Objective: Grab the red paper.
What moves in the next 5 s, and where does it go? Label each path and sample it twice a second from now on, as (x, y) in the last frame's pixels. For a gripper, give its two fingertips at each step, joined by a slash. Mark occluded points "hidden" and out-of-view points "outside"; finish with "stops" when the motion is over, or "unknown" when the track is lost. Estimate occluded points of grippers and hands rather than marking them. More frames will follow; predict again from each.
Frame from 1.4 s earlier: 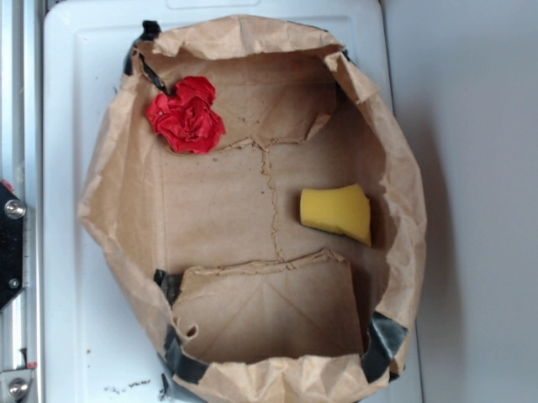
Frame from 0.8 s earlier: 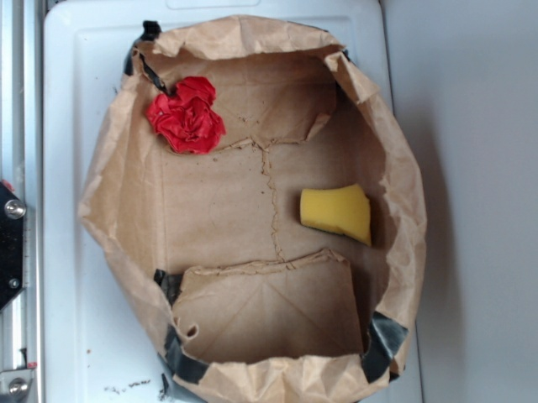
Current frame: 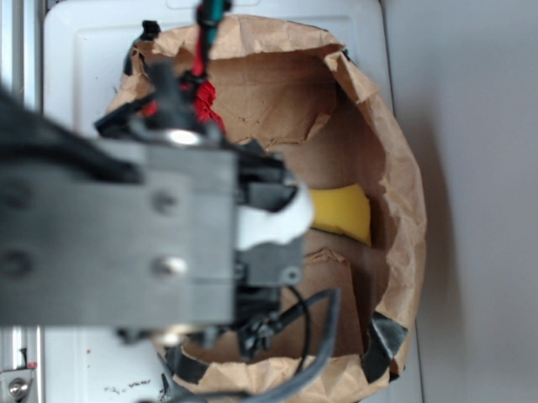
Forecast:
black robot gripper: (225, 290)/(225, 172) (253, 283)/(259, 172) (246, 264)/(254, 155) (240, 250)/(248, 144) (237, 238)/(244, 135) (232, 227)/(239, 125) (219, 208)/(227, 109) (207, 196)/(216, 98) (218, 191)/(226, 94) (212, 191)/(224, 93) (207, 190)/(222, 91)

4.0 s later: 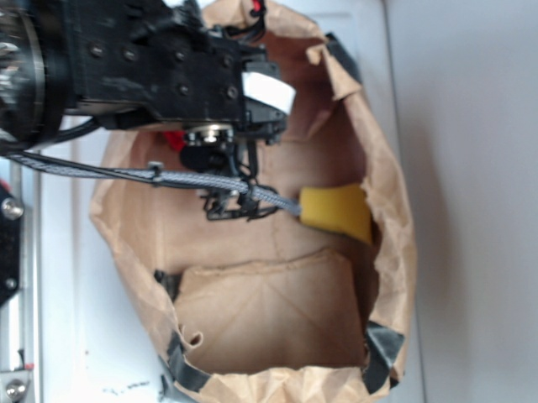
crumpled red paper: (187, 116) hidden hidden hidden (188, 116) (192, 117) (195, 118) hidden hidden (193, 134) (192, 154)
black robot gripper: (218, 191)/(226, 94) (212, 191)/(224, 93) (207, 190)/(222, 91) (195, 186)/(214, 87) (183, 180)/(203, 83) (178, 174)/(197, 81) (179, 171)/(200, 82) (192, 170)/(208, 94) (198, 163)/(209, 111) (199, 160)/(207, 121) (194, 170)/(203, 131)

